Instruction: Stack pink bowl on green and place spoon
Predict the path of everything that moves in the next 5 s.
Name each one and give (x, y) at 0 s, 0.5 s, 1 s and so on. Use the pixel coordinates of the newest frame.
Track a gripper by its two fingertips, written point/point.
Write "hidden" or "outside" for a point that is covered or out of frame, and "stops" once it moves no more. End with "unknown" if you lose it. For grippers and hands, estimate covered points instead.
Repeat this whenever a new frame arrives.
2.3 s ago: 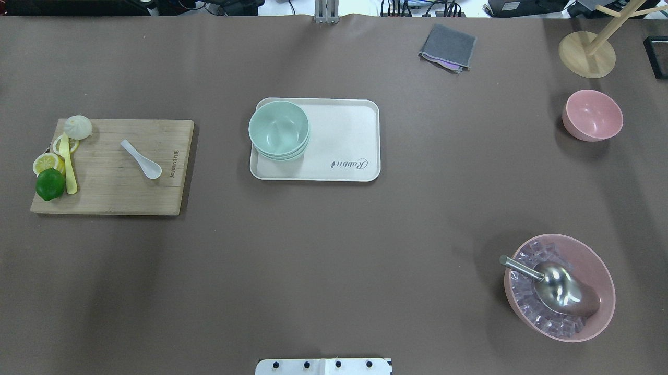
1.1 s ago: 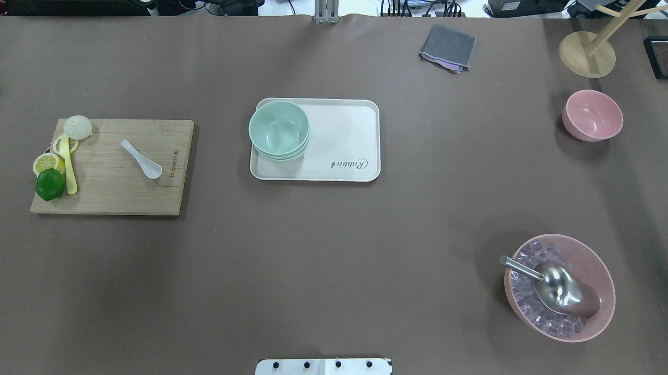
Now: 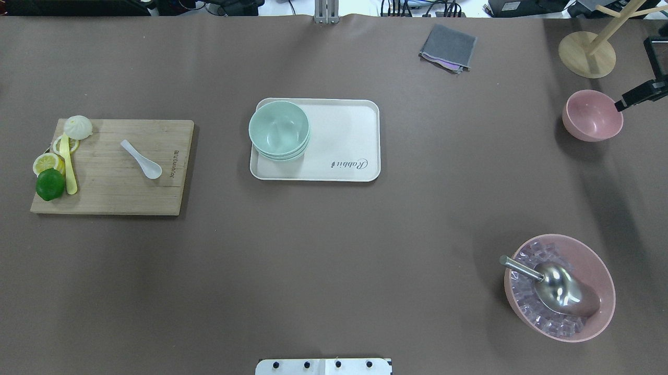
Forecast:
small pink bowl: (593, 116) (593, 116) (593, 116) (593, 116) (593, 116) (587, 119) (539, 93) (456, 90) (363, 97) (287, 104) (279, 115)
robot's right gripper: (620, 107)/(652, 97) (597, 114)/(628, 110) (609, 121)/(635, 118) (613, 122)/(634, 119) (612, 123)/(628, 121) (613, 117)/(615, 117) (573, 86)/(575, 86) (470, 76)/(472, 76) (380, 91)/(382, 91) (312, 111)/(314, 111) (301, 123)/(303, 123)

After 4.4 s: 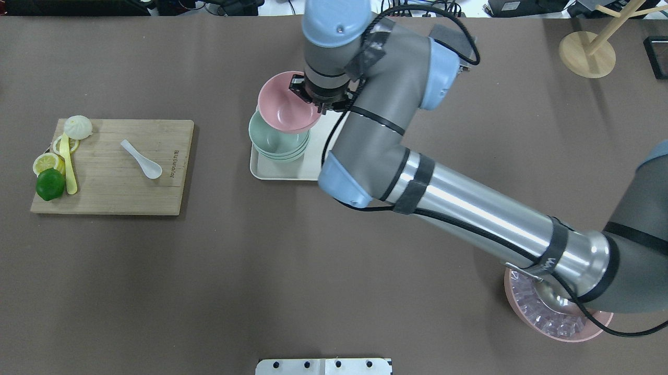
small pink bowl: (289, 102) (281, 113) (275, 122) stops
robot's left gripper: outside outside outside outside outside outside outside outside outside outside (52, 108)/(92, 95)
robot's right gripper: (324, 109)/(326, 109) (300, 121)/(302, 122) (306, 127)/(308, 127) (306, 130)/(308, 131) (306, 134)/(308, 134) (307, 132)/(309, 132) (307, 132)/(309, 132) (302, 131)/(313, 133) (312, 118)/(349, 123) (405, 86)/(446, 84) (526, 58)/(569, 54)

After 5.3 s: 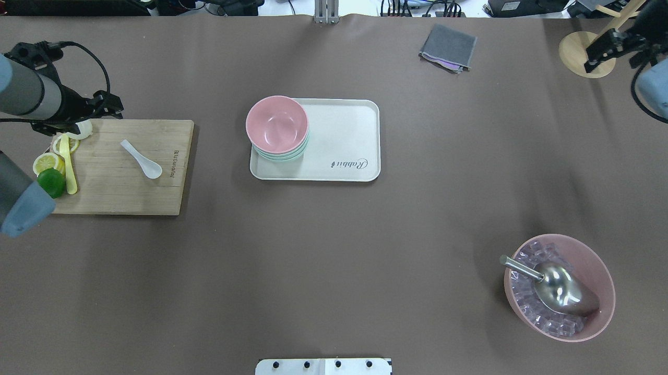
white ceramic spoon: (143, 160) (143, 160) (143, 160) (145, 160) (142, 161) (170, 138) (204, 112) (233, 111) (262, 111) (273, 126) (280, 133)
robot's left gripper: (79, 129)/(119, 115) (114, 150)/(150, 135) (120, 152)/(150, 138) (127, 151)/(143, 143) (132, 148)/(139, 145) (150, 134)/(156, 130) (189, 98)/(195, 94) (226, 78)/(231, 74) (243, 97)/(249, 93) (255, 109)/(261, 105) (255, 112)/(270, 102)
robot's right gripper: (589, 69)/(631, 64) outside outside outside outside outside outside outside stops

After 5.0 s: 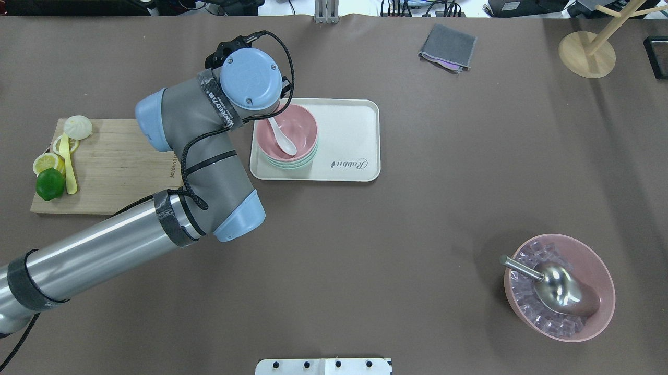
robot's left gripper: (256, 112)/(268, 103) (235, 110)/(272, 94) (120, 85)/(165, 87) outside/(5, 91) outside outside outside stops

